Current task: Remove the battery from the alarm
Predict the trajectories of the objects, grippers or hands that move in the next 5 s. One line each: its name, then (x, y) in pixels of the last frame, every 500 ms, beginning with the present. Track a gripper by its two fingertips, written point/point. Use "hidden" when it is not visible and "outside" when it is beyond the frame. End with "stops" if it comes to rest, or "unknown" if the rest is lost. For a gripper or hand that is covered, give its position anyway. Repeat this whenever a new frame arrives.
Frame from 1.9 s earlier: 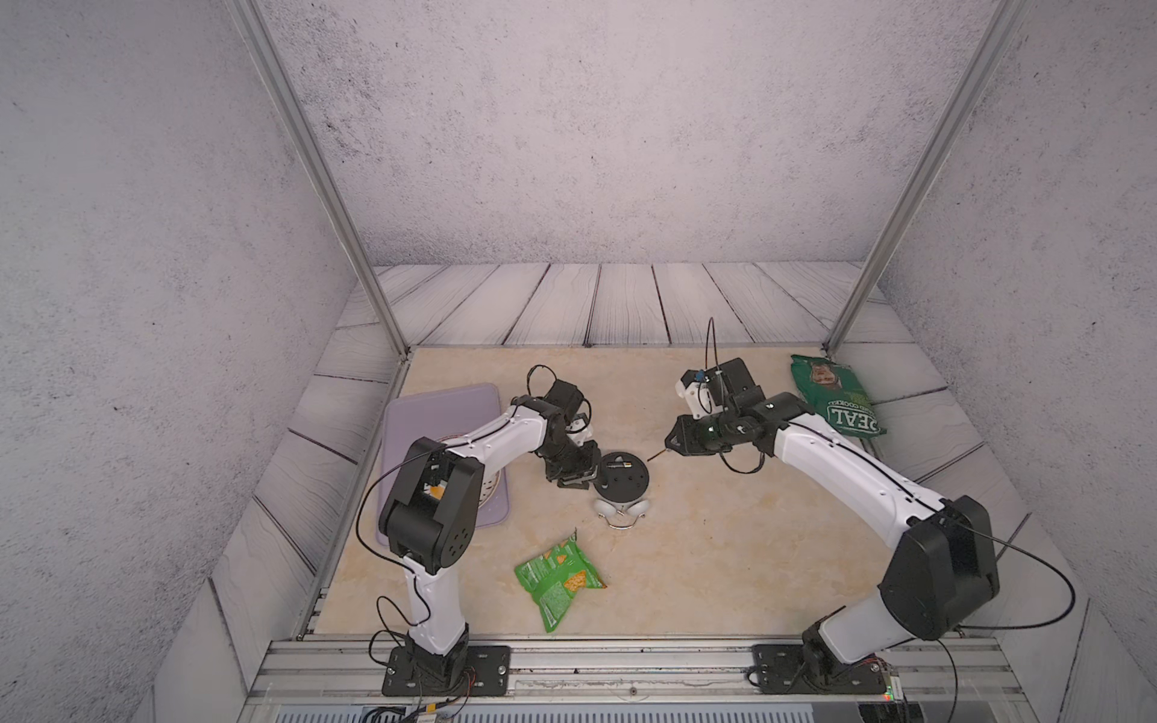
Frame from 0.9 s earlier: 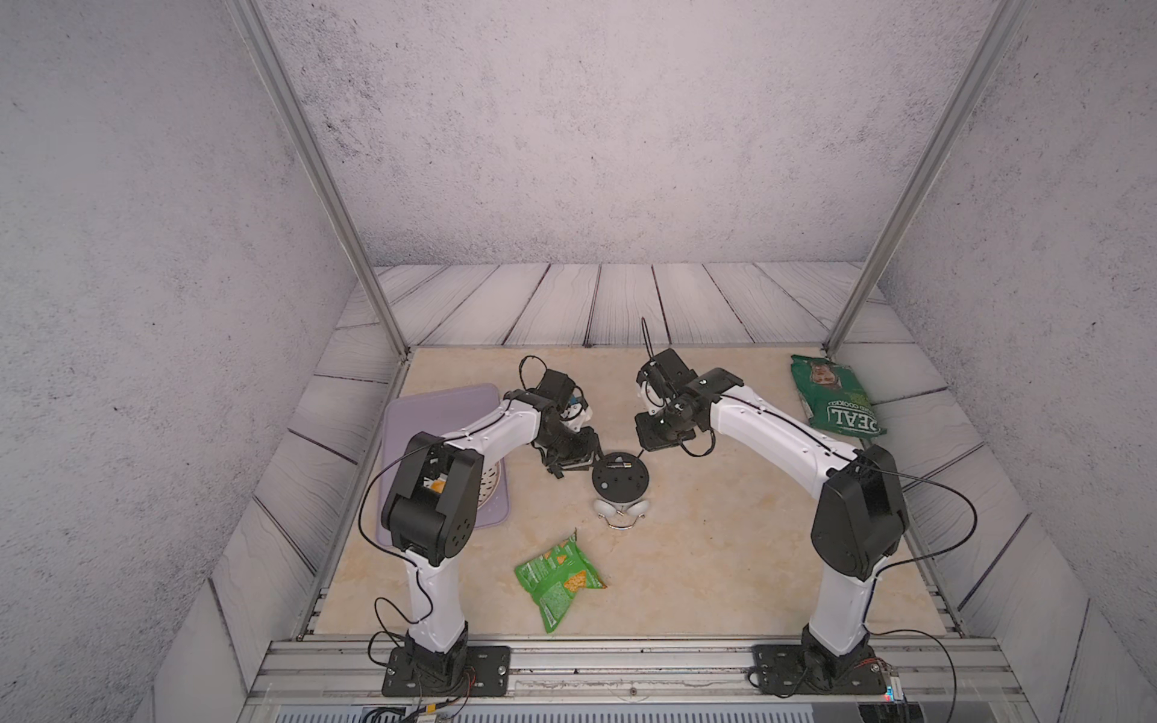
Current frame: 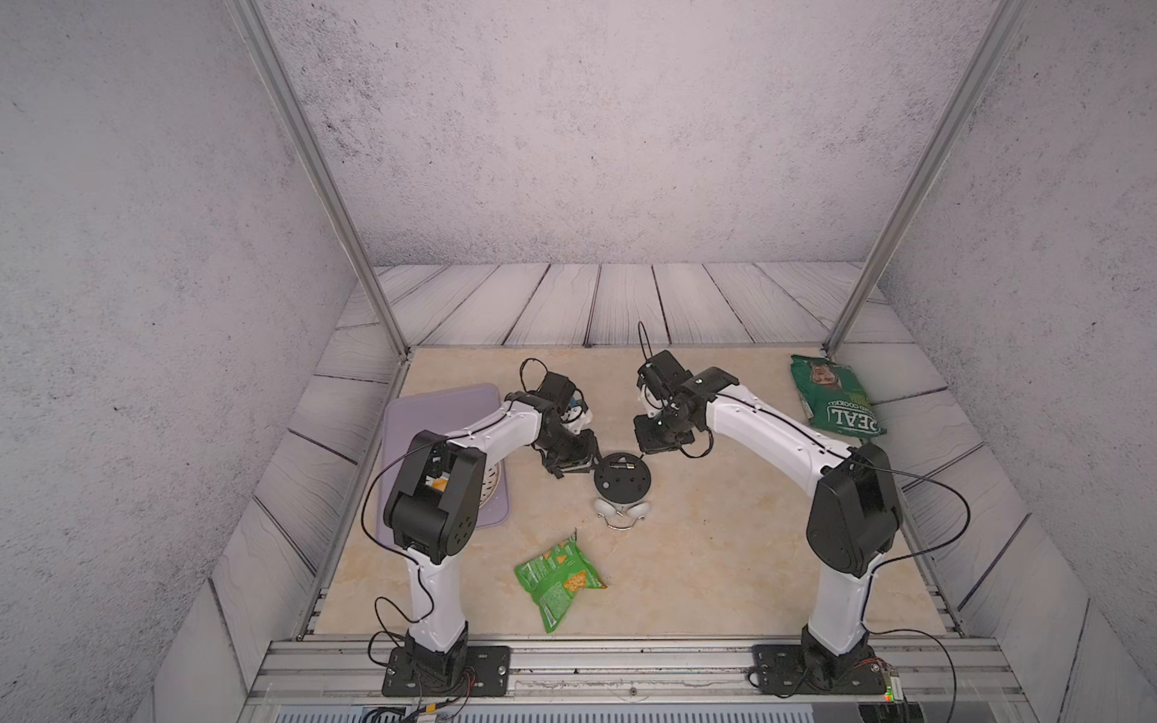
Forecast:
thin clear-handled screwdriver: (645, 446) (649, 445) (658, 439) (674, 446) (690, 453) (700, 463) (701, 478) stops
robot's right gripper: (642, 447)/(650, 446) (638, 446)/(646, 446) (649, 439)/(654, 442) (645, 438)/(645, 443) (667, 428)/(668, 433) (702, 470)/(704, 476) (718, 477)/(738, 500) (665, 462)/(690, 457) (627, 451)/(640, 451) (620, 454)/(629, 455) (599, 451)/(606, 453)

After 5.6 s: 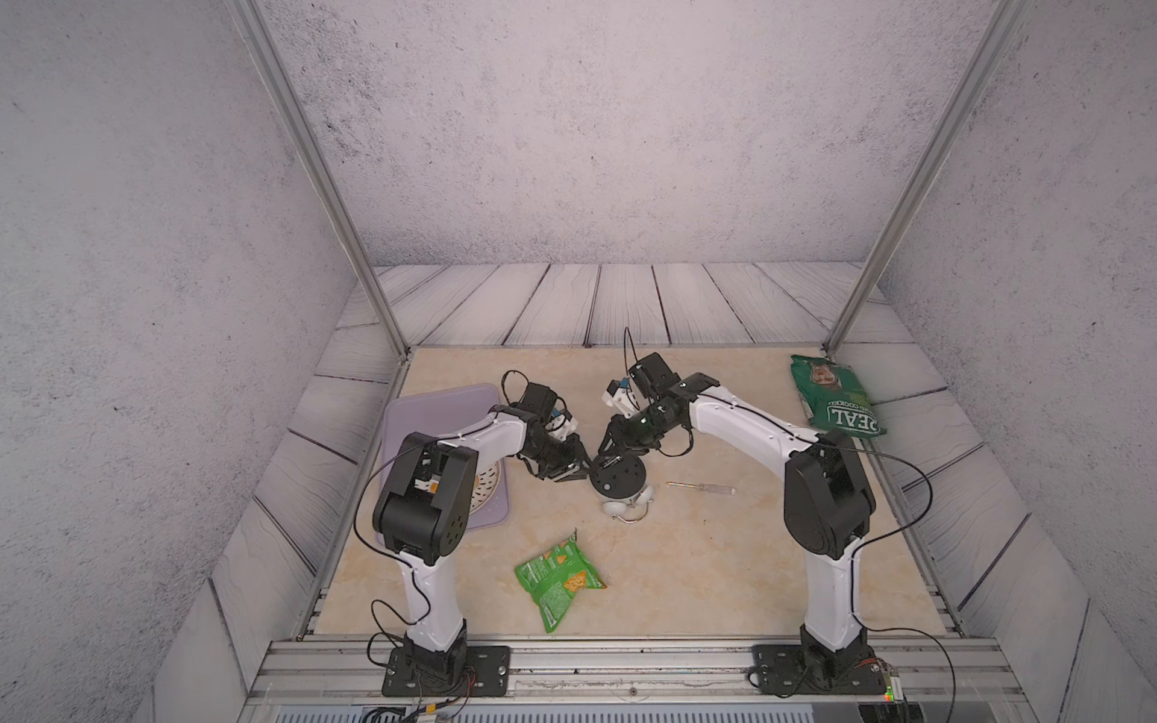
black and copper battery: (611, 461) (612, 460) (613, 459) (613, 459) (613, 459) (613, 459) (583, 478) (545, 501) stops
robot's left gripper: (586, 476)/(595, 471) (586, 475)/(595, 471) (591, 478)/(600, 473) (590, 439)/(609, 443) (610, 448)/(621, 456) (619, 454)/(627, 461) (613, 449)/(617, 452) (544, 480)/(550, 481) (532, 491)/(552, 491) (564, 454)/(593, 452) (597, 465)/(611, 461)
robot's right gripper: (599, 453)/(608, 454) (624, 447)/(635, 447) (622, 454)/(635, 454) (666, 434)/(696, 441) (685, 438)/(720, 449) (688, 440)/(723, 452) (690, 439)/(725, 452) (685, 443)/(716, 452) (671, 457)/(701, 462) (653, 482)/(670, 483) (645, 486)/(654, 488)

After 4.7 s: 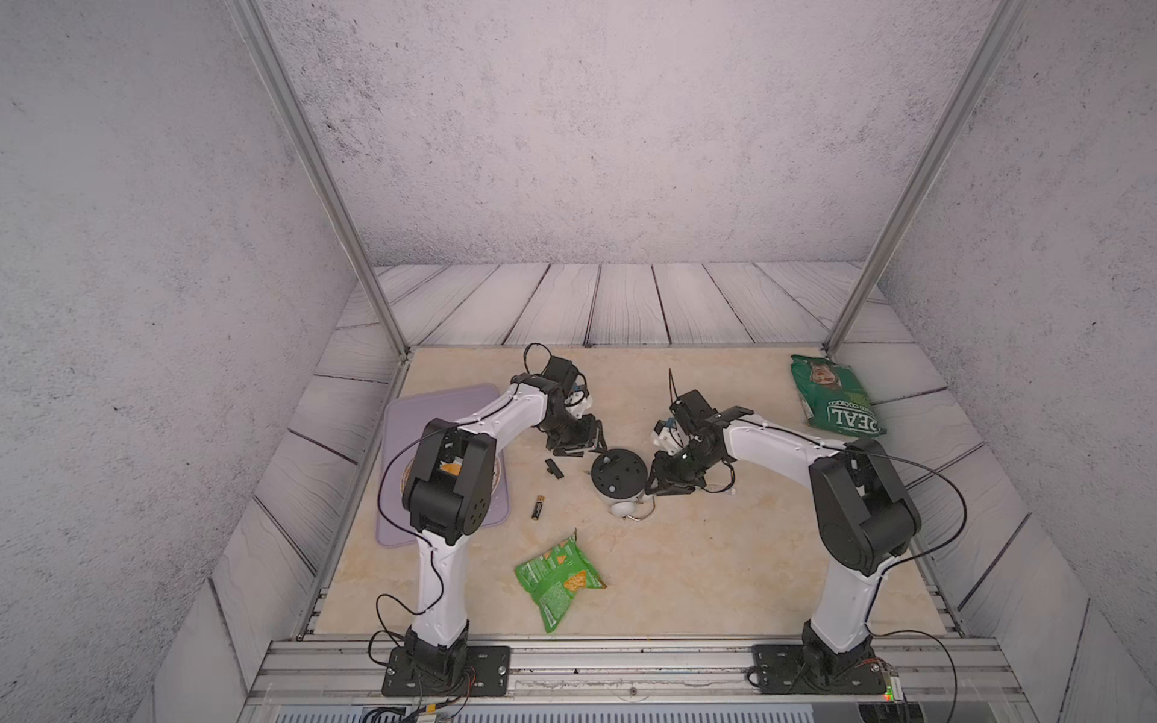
small black battery cover: (553, 468) (553, 468) (553, 468) (553, 467) (554, 459) (565, 453) (599, 455) (607, 465) stops
robot's left gripper: (583, 454)/(606, 451) (597, 474)/(611, 469) (555, 465)/(572, 457) (544, 473)/(550, 469) (549, 461)/(550, 461) (561, 446)/(561, 446) (594, 455)/(594, 454) (600, 462)/(601, 462) stops
robot's right gripper: (646, 492)/(657, 493) (649, 470)/(660, 471) (653, 467)/(669, 467) (653, 459)/(678, 461) (653, 463)/(679, 465) (655, 465)/(678, 468) (649, 455)/(671, 460) (643, 457)/(664, 463) (639, 457)/(657, 464) (637, 463)/(651, 469) (635, 464)/(649, 471)

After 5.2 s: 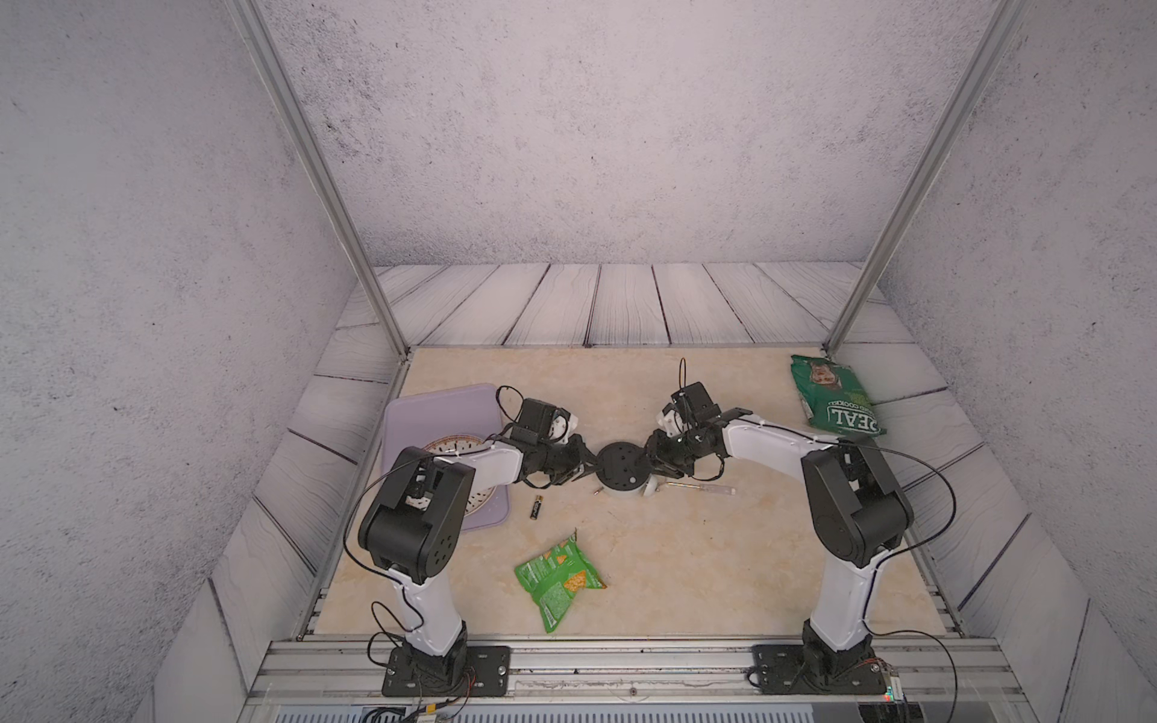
white twin-bell alarm clock: (627, 468) (627, 467) (626, 466) (624, 466) (624, 466) (625, 466) (629, 466) (630, 466) (632, 464) (651, 459) (696, 452)
robot's left gripper: (602, 466)/(603, 465) (603, 464)/(604, 464) (601, 465)/(605, 463) (586, 470)/(606, 462) (585, 469)/(601, 464) (595, 468)/(602, 465) (581, 465)/(603, 458) (584, 471)/(613, 466) (598, 477)/(622, 471) (571, 448)/(607, 444) (521, 445)/(566, 449)
robot's right gripper: (635, 464)/(648, 470) (635, 464)/(648, 470) (634, 464)/(648, 470) (633, 464)/(646, 470) (633, 464)/(646, 470) (633, 464)/(647, 471) (664, 446)/(677, 455) (662, 462)/(671, 471) (653, 459)/(654, 462) (667, 436)/(668, 437) (731, 425)/(733, 425)

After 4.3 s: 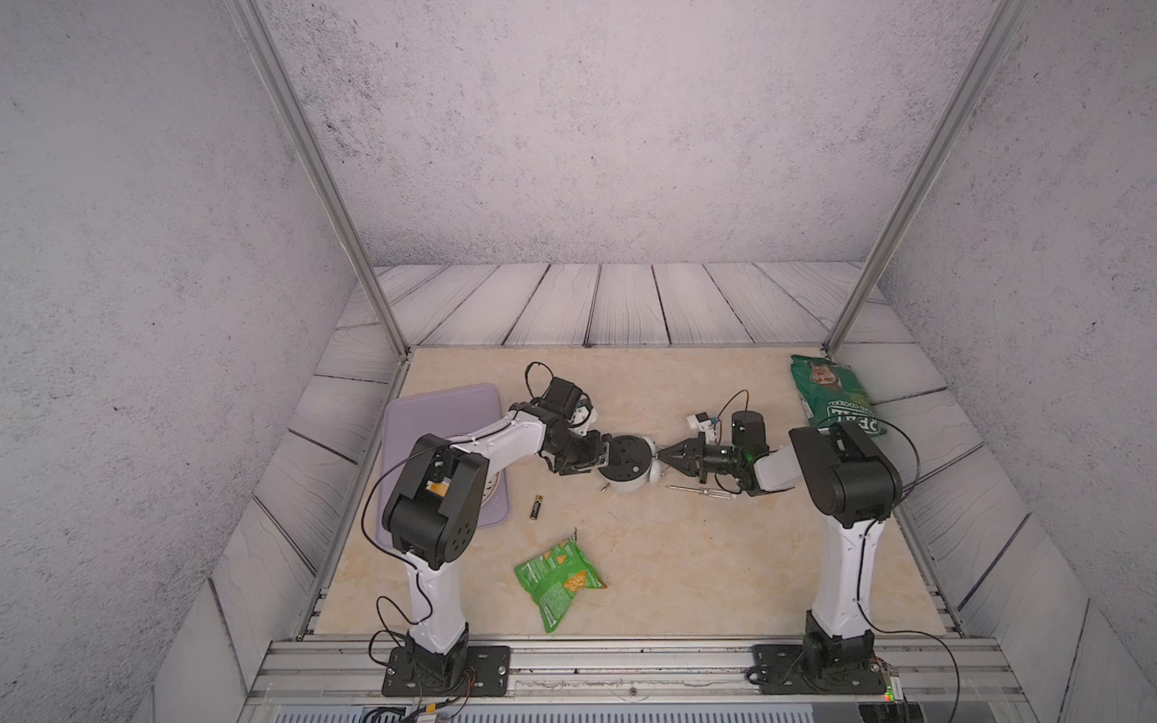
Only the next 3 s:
white twin-bell alarm clock: (633, 461) (678, 455) (706, 447) (680, 440) stops
robot's left gripper: (590, 469)/(619, 462) (532, 438)/(576, 440) (518, 447)/(563, 451) (506, 444)/(552, 447) (471, 436)/(519, 431) (433, 457)/(478, 451) (441, 443)/(485, 440)
robot's right gripper: (658, 454)/(659, 455) (711, 420)/(712, 421) (697, 418)/(699, 417) (632, 436)/(640, 435) (659, 431)/(700, 428) (769, 465)/(817, 471) (762, 437)/(808, 443)

